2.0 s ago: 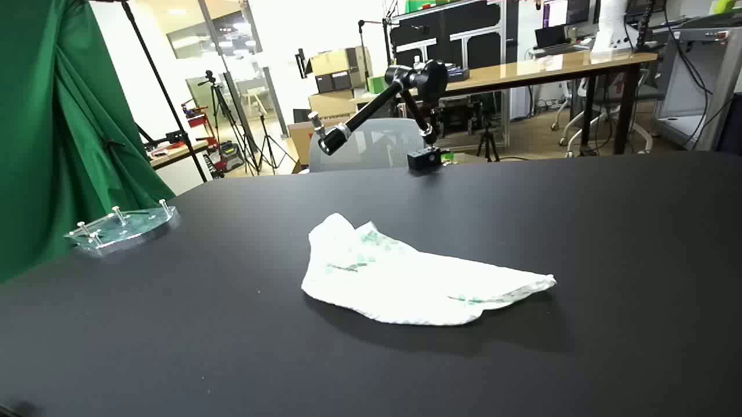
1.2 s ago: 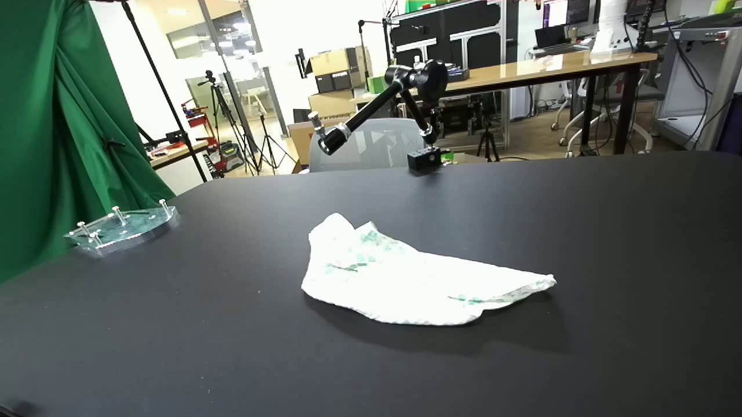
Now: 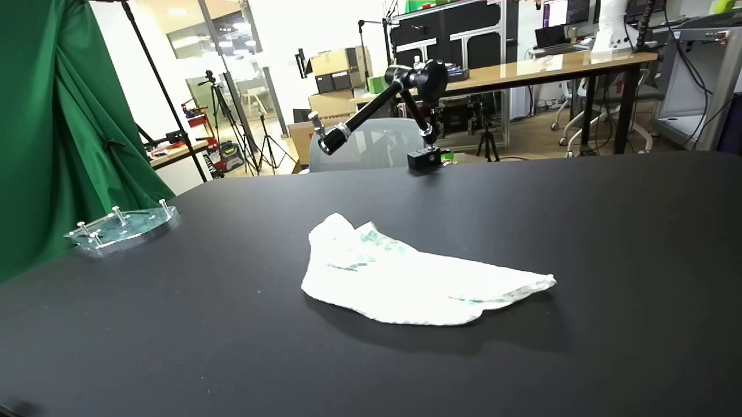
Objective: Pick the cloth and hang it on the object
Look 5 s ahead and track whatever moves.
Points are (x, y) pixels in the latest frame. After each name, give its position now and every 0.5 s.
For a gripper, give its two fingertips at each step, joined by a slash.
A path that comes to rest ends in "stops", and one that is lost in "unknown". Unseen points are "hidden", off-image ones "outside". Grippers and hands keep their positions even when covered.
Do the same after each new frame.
gripper: outside outside outside/(275, 22) (368, 6)/(280, 63) (382, 113)/(308, 139) (375, 138)/(306, 154) (376, 138)/(308, 155) (385, 165)/(321, 181) (386, 178)/(322, 194) (399, 216)/(336, 232) (388, 237)/(345, 247)

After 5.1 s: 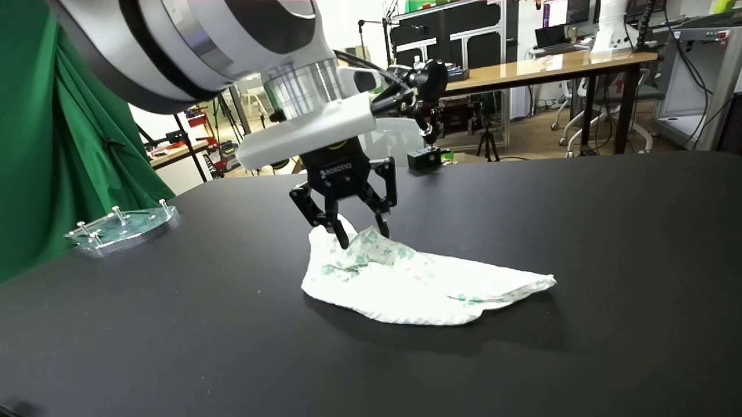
white cloth with green pattern: (408, 279) (407, 276) (405, 258) (375, 214) (346, 170) (331, 129) (339, 145) (344, 156) (343, 156) (345, 165) (345, 173)
gripper: (385, 237)/(347, 247) (368, 225)/(361, 227) (356, 175)/(355, 175) (343, 83)/(343, 83) (309, 13)/(309, 13) outside (308, 25)/(308, 25) (305, 51)/(305, 51) (284, 63)/(284, 64) (283, 104)/(282, 104) (287, 135)/(286, 136)

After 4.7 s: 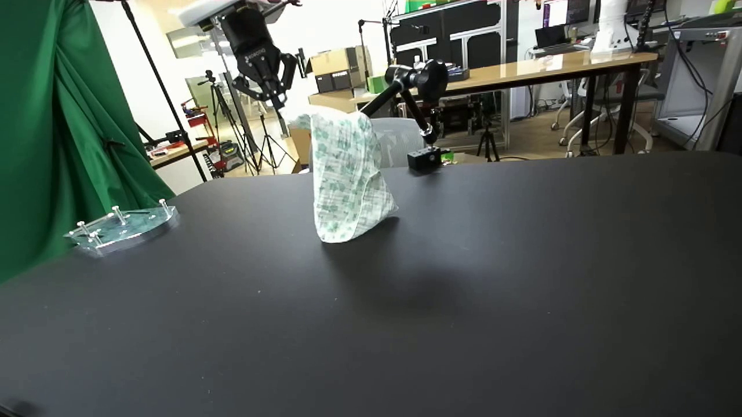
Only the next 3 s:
gripper: (286, 120)/(285, 120) (286, 149)/(286, 149) (279, 174)/(279, 174) (276, 180)/(276, 181) (281, 177)/(260, 185) (290, 162)/(249, 176) (297, 133)/(256, 148)

